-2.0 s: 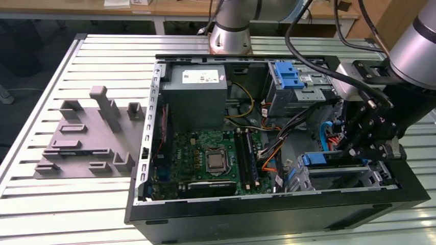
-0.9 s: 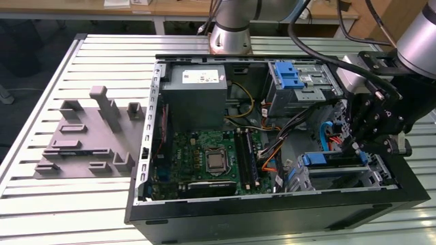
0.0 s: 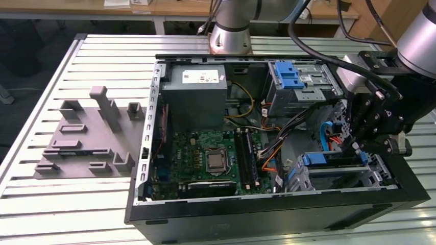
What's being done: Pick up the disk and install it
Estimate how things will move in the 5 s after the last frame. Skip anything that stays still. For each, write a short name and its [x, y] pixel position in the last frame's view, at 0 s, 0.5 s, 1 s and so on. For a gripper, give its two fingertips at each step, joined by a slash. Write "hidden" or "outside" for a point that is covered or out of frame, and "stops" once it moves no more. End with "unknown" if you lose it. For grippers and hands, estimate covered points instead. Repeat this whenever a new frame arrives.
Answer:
gripper: [347, 150]/[347, 151] [347, 150]/[347, 151] [345, 151]/[345, 151] [343, 150]/[343, 151] [347, 146]/[347, 146] [341, 145]/[342, 146] [341, 143]/[341, 143] [341, 139]/[341, 139] [337, 138]/[338, 139] [340, 133]/[340, 133] [338, 127]/[338, 127]

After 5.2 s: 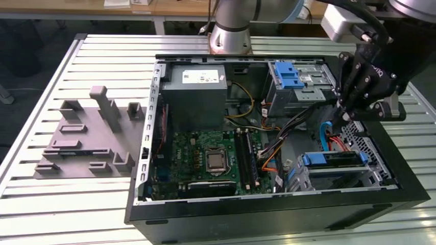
gripper: [337, 124]/[337, 124] [335, 121]/[335, 123] [332, 121]/[335, 128] [331, 124]/[334, 131] [330, 127]/[333, 133] [330, 130]/[332, 133] [329, 129]/[330, 132] [329, 130]/[330, 133] stops

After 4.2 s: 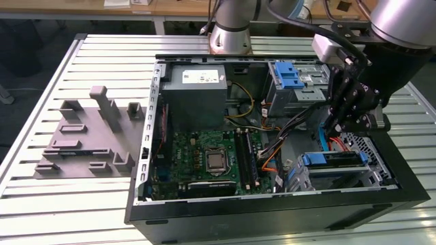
gripper: [328, 131]/[330, 134] [327, 130]/[330, 136] [328, 132]/[329, 135] [327, 132]/[328, 135] [328, 138]/[329, 141] [330, 143]/[331, 146] [331, 145]/[332, 148] [331, 148]/[333, 151] stops

